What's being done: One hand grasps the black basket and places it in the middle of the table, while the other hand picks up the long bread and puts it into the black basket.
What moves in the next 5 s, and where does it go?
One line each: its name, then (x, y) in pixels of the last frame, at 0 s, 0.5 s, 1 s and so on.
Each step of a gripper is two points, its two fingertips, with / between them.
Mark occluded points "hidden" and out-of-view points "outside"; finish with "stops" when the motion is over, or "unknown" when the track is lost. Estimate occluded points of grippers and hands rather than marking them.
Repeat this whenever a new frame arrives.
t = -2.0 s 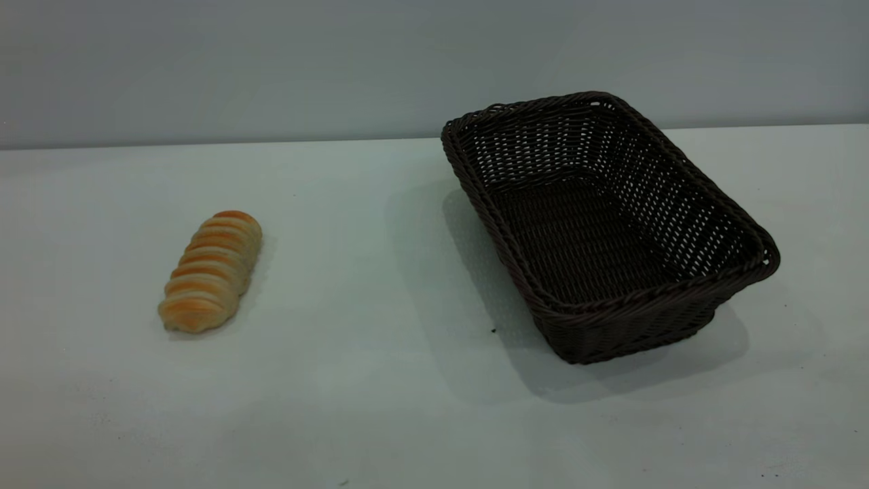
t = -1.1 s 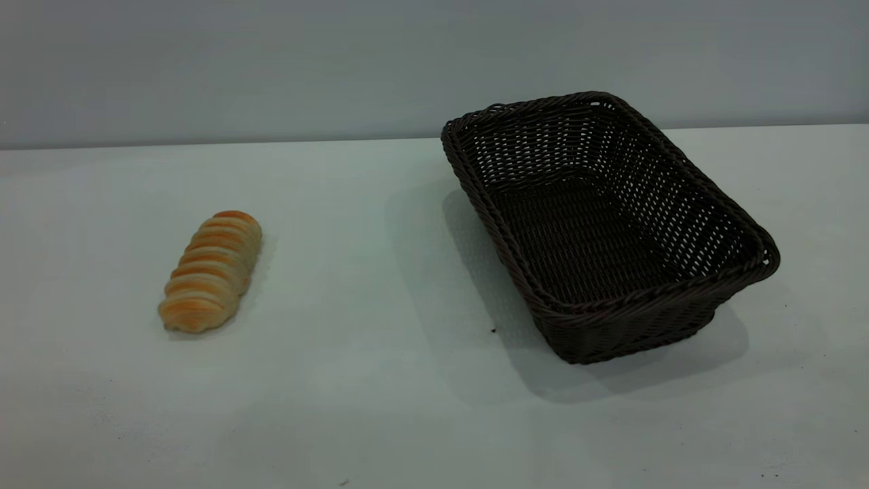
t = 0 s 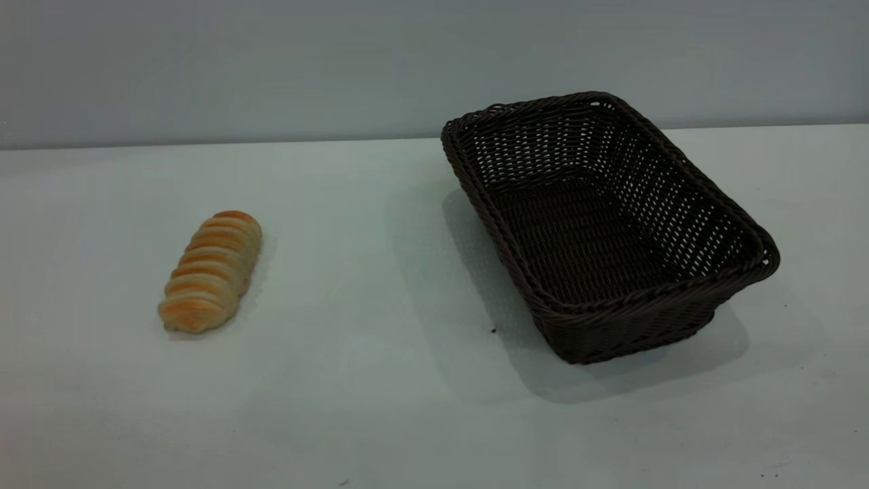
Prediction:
black wicker basket: (606, 225) (606, 225) (606, 225) (606, 225) (606, 225) (606, 225) (606, 224) (605, 224) (604, 223) (584, 223) (552, 228)
robot's right gripper: outside outside (771, 155)/(812, 152) (669, 276)/(731, 279) (645, 292)/(708, 324) (630, 296)/(689, 332) (616, 265)/(667, 309) (620, 271)/(668, 313) (624, 293)/(669, 332) (692, 289)/(714, 311) (692, 252)/(703, 260)

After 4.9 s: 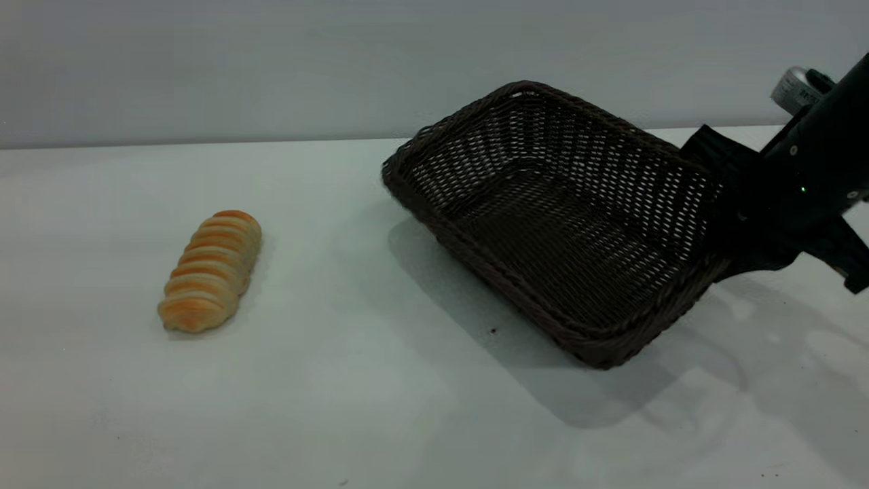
black wicker basket: (561, 223) (522, 243) (484, 263) (452, 282) (447, 295) stops
long ridged bread: (212, 272) (212, 272) (212, 272) (212, 272) (212, 272) (212, 272) (212, 272) (212, 272) (212, 272) (201, 232) (189, 184)
robot's left gripper: outside outside outside outside outside outside outside outside (33, 184)/(88, 193) (148, 264)/(185, 282) (164, 302)/(182, 311)
robot's right gripper: (703, 261)/(713, 269) (627, 194)/(638, 199) (599, 225)/(609, 227) (585, 238)/(594, 239) (582, 239)/(594, 240) (592, 175)/(628, 180) (716, 84)/(757, 77) (832, 15)/outside outside stops

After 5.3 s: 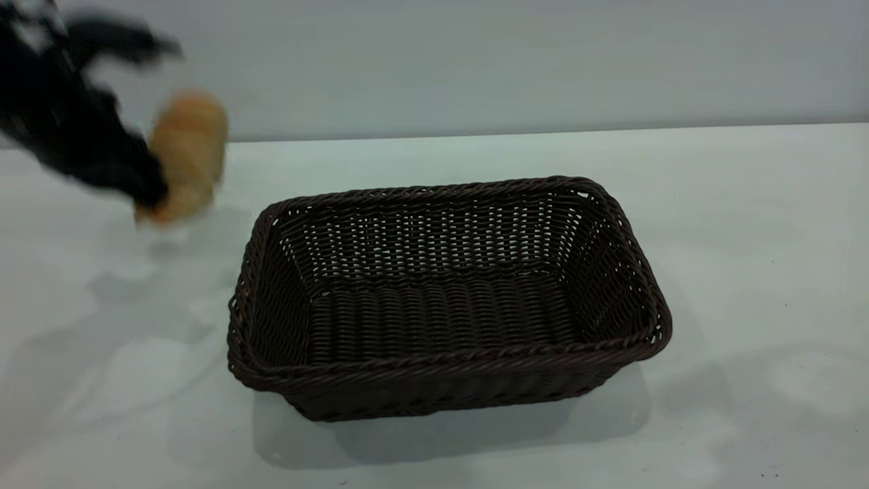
long ridged bread: (182, 158) (257, 188) (332, 219) (373, 262) (373, 319) stops
robot's left gripper: (150, 195)/(155, 197) (216, 171)/(219, 173) (319, 252)/(322, 253) (313, 172)/(346, 177) outside outside stops

